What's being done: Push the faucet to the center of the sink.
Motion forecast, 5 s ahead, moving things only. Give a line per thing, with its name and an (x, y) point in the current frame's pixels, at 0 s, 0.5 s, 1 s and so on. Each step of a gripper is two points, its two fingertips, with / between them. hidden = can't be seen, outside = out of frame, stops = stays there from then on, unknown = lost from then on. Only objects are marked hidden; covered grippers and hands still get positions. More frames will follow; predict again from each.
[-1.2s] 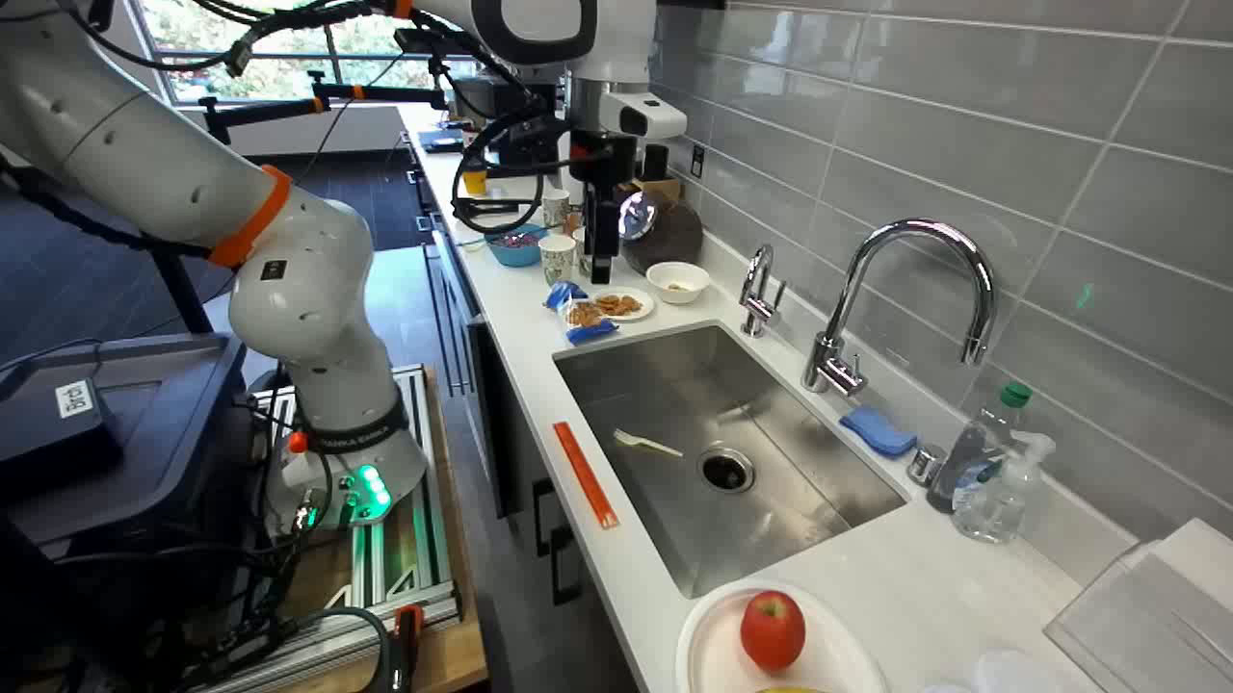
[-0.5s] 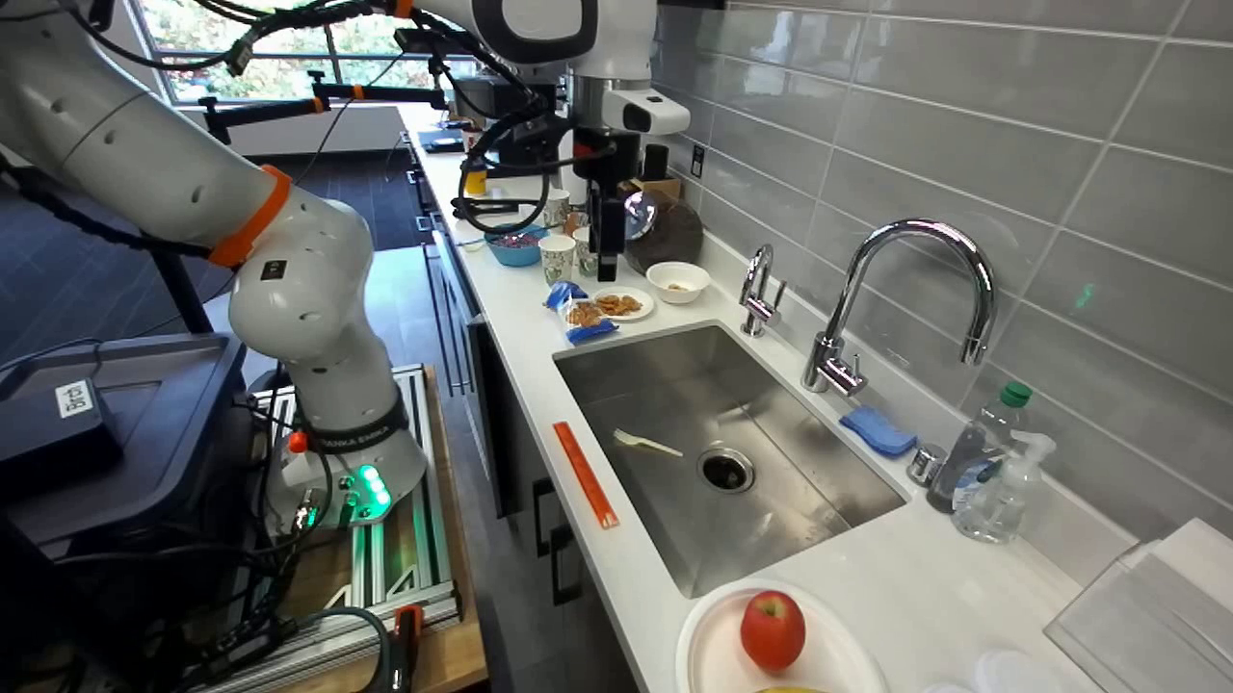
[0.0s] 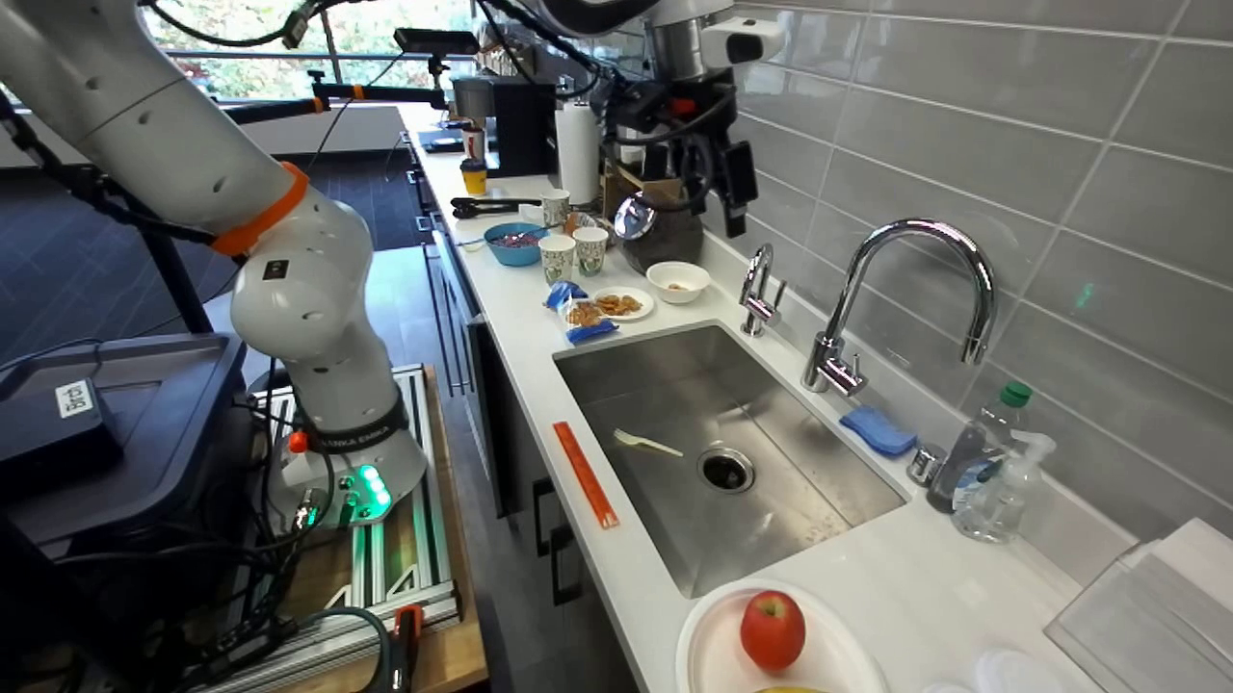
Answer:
gripper: (737, 236)/(700, 217) (878, 164)/(819, 155) (964, 144)/(930, 143) (972, 171)/(968, 170) (965, 168)/(964, 168) (959, 193)/(959, 193) (964, 207)/(964, 207) (978, 219)/(977, 219) (983, 239)/(982, 239) (979, 245)/(978, 245) (948, 265)/(948, 264)

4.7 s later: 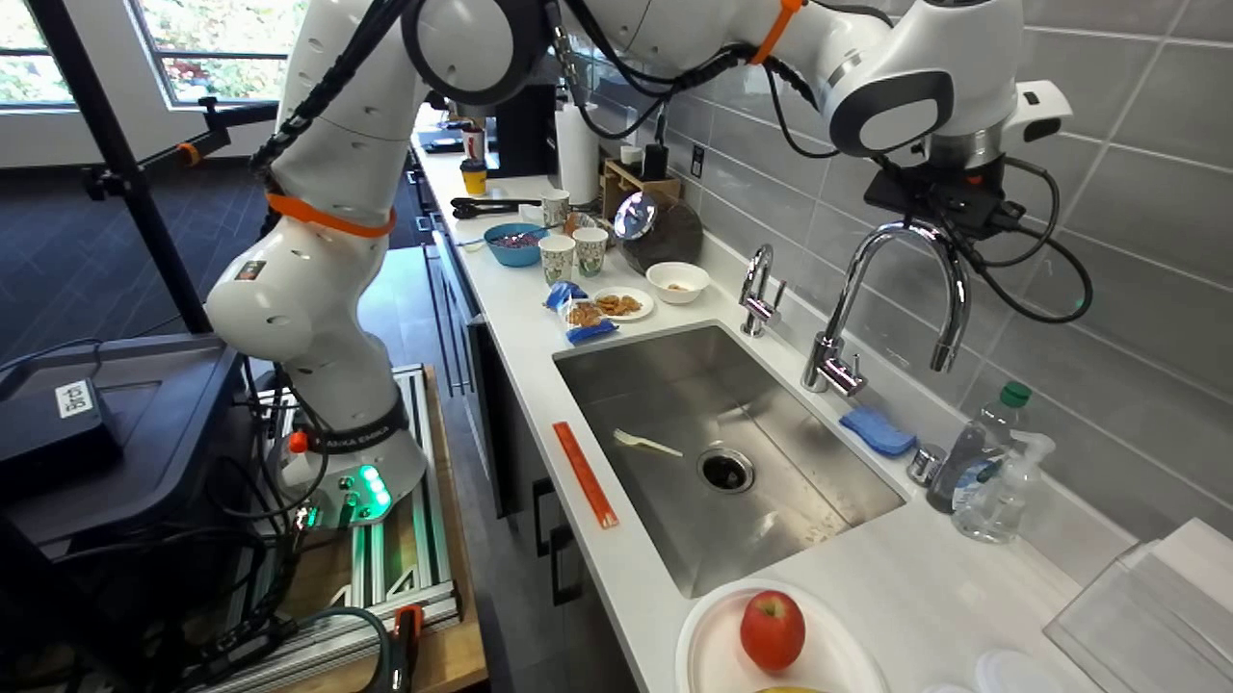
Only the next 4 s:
chrome gooseneck faucet: (886, 304) (867, 305) (846, 306) (825, 305) (815, 299) stops
gripper: (965, 252)/(964, 251) (937, 271)/(936, 271) (894, 264)/(893, 264) (844, 251)/(844, 251) (826, 242)/(826, 242) (901, 249)/(899, 248) (892, 168)/(859, 160) (830, 119)/(780, 105) (818, 121)/(772, 106)

